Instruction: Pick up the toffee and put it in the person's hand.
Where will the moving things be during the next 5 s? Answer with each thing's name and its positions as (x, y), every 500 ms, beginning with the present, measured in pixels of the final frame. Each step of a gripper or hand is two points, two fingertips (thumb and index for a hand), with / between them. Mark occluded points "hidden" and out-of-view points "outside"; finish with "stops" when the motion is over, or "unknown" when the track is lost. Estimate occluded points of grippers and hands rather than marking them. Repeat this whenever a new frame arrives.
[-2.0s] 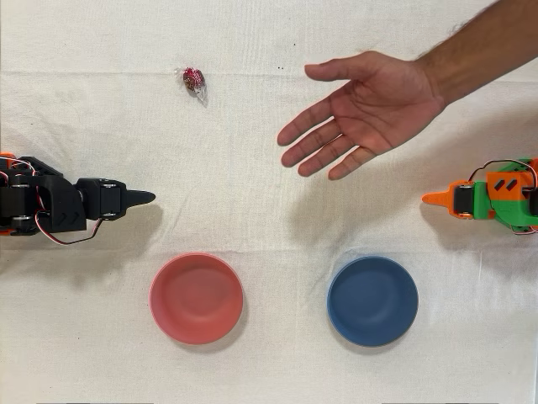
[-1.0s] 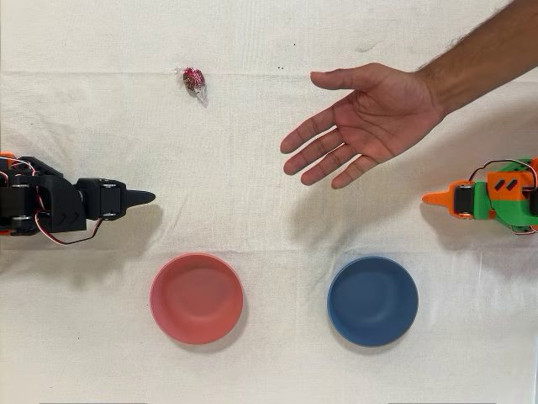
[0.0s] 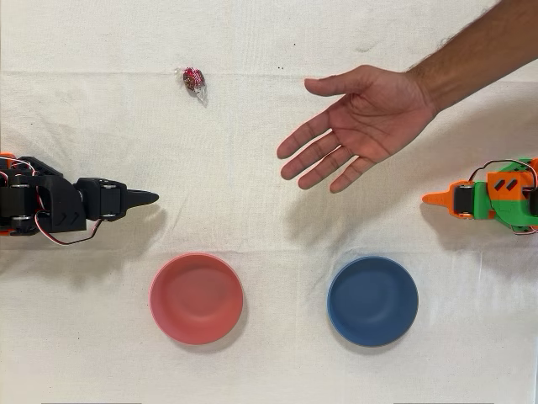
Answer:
person's hand: (307, 84)/(279, 154) (308, 86)/(282, 155) (312, 85)/(287, 156) (312, 86)/(287, 157) (310, 90)/(286, 160) (305, 84)/(281, 154) (303, 84)/(278, 154) (300, 83)/(275, 153) (298, 86)/(274, 154) stops
gripper: (151, 195)/(154, 196) (152, 193)/(157, 195) (154, 186)/(158, 188) (169, 170)/(178, 170) (191, 151)/(204, 150) (184, 127)/(206, 123) (189, 99)/(212, 94) (184, 91)/(207, 84) (188, 81)/(210, 73) (185, 78)/(207, 72) (183, 82)/(205, 76)

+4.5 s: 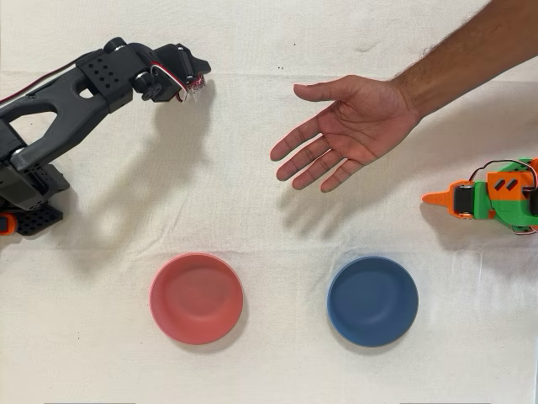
red wrapped toffee: (193, 81) (194, 81) (194, 81) (195, 82) (201, 89) (208, 102) (232, 121) (257, 140) (273, 131) stops
person's hand: (296, 89)/(272, 157) (297, 88)/(273, 154) (296, 85)/(272, 149) (297, 82)/(273, 145) (302, 75)/(278, 141) (303, 74)/(280, 140) (305, 82)/(283, 149) (307, 90)/(286, 159) (308, 89)/(289, 158) (312, 90)/(293, 159) (316, 91)/(297, 161)
gripper: (185, 78)/(207, 71) (183, 82)/(205, 76) (186, 82)/(205, 78) (187, 87)/(203, 85) (193, 93)/(209, 91) (201, 102)/(217, 100) (217, 119)/(234, 118) (237, 144)/(255, 143) (242, 147)/(259, 147) (246, 131)/(264, 130) (260, 127)/(281, 126)

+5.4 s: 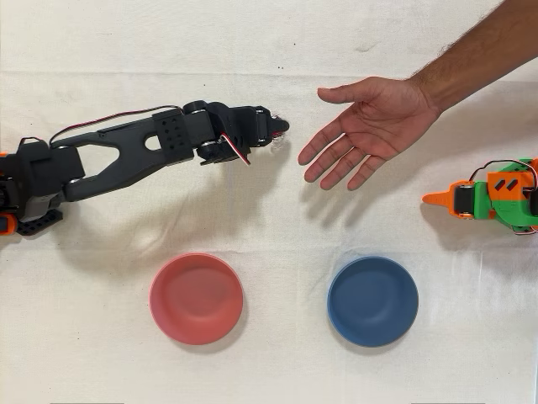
red wrapped toffee: (276, 129) (275, 128) (274, 128) (275, 126) (284, 127) (301, 135) (321, 146) (328, 151) (330, 148) (331, 145) (346, 141)
person's hand: (319, 93)/(300, 162) (320, 91)/(301, 160) (320, 89)/(301, 158) (320, 87)/(302, 156) (320, 87)/(302, 157) (317, 84)/(299, 158) (313, 80)/(295, 158) (309, 79)/(292, 157) (307, 78)/(290, 155) (308, 77)/(292, 152) (322, 73)/(306, 151)
gripper: (267, 126)/(289, 125) (265, 124)/(287, 123) (268, 124)/(288, 124) (271, 123)/(286, 124) (279, 121)/(295, 121) (299, 134)/(315, 134) (325, 143)/(339, 144) (333, 147)/(346, 148) (329, 147)/(343, 148) (313, 151)/(334, 150) (282, 150)/(300, 148)

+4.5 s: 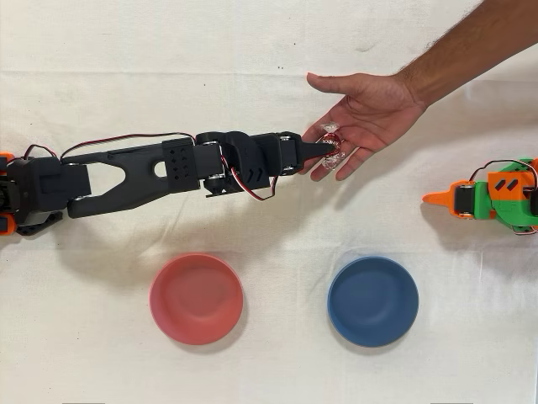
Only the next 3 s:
red wrapped toffee: (331, 145) (346, 141) (363, 133) hidden hidden hidden hidden
person's hand: (308, 77)/(292, 152) (322, 73)/(306, 151) (337, 60)/(322, 146) outside outside outside outside
gripper: (313, 151)/(334, 150) (282, 150)/(300, 148) (225, 162)/(227, 161) (172, 193)/(172, 193) (155, 201)/(155, 201) (152, 198)/(152, 198) (151, 198)/(151, 198)

